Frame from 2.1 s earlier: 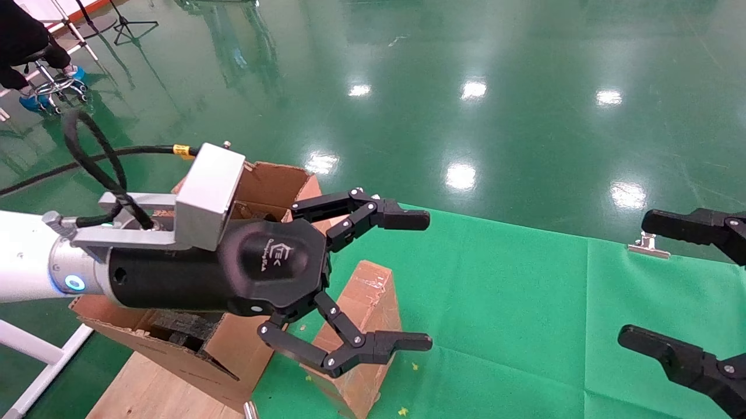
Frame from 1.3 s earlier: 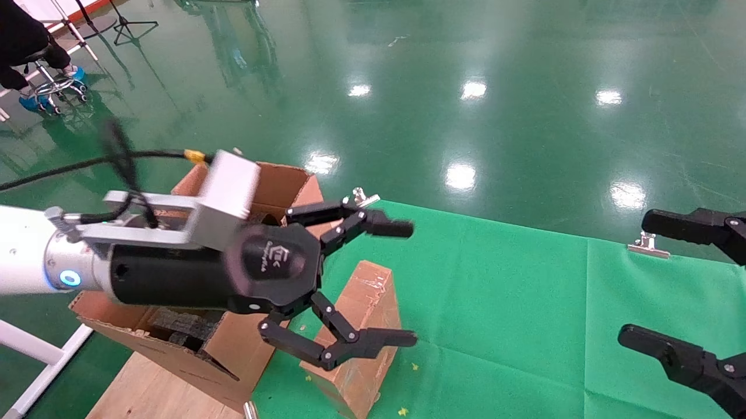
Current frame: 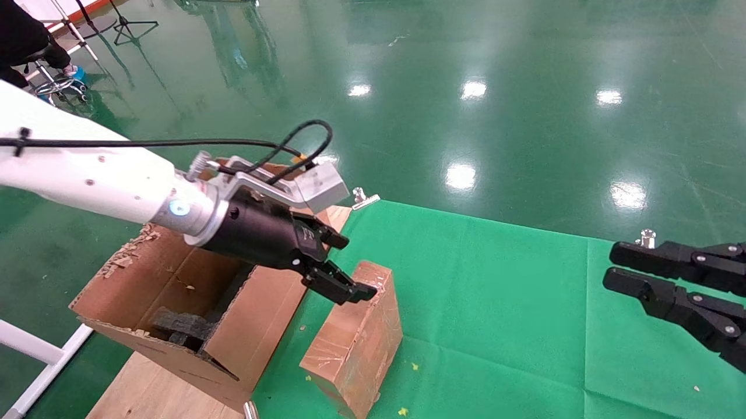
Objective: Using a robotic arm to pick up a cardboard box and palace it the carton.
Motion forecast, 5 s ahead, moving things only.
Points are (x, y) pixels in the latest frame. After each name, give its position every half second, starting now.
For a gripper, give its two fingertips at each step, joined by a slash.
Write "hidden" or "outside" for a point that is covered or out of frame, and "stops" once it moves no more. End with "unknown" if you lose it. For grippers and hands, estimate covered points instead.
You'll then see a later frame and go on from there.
small taped cardboard box: (353, 339) (353, 339) (352, 338) (352, 337) (348, 287) (275, 218) (167, 199) (170, 254) (182, 268) (190, 266) (205, 279)
robot's left gripper: (376, 291)/(358, 247) (381, 324)/(363, 279) (378, 334)/(363, 288) (380, 329)/(367, 290) (381, 307)/(373, 284) (296, 155)/(289, 144) (183, 173)/(174, 167) (188, 219)/(179, 215) (193, 249)/(186, 246) (194, 252)/(183, 247) (198, 252)/(177, 243)
robot's right gripper: (730, 316)/(738, 280) (730, 300)/(731, 293) (730, 299)/(731, 294) (730, 310)/(735, 284) (738, 337)/outside outside outside stops

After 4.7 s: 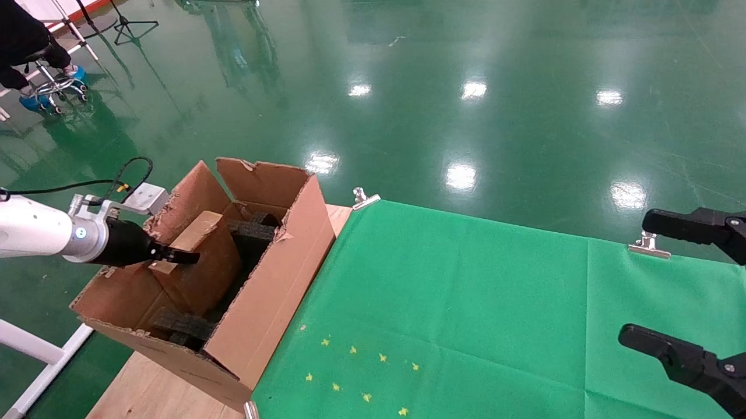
small taped cardboard box: (196, 264) (211, 288) (218, 298) (218, 298) (217, 298) (217, 298) (217, 298) hidden hidden hidden hidden
robot's left gripper: (195, 253)/(181, 247) (200, 240)/(174, 229) (188, 192)/(154, 179) (212, 188)/(180, 172) (280, 190)/(254, 167) (343, 207)/(323, 172) (399, 255)/(387, 193) (426, 344)/(428, 236) (426, 341)/(427, 234) (425, 333)/(425, 231) (425, 331)/(425, 230)

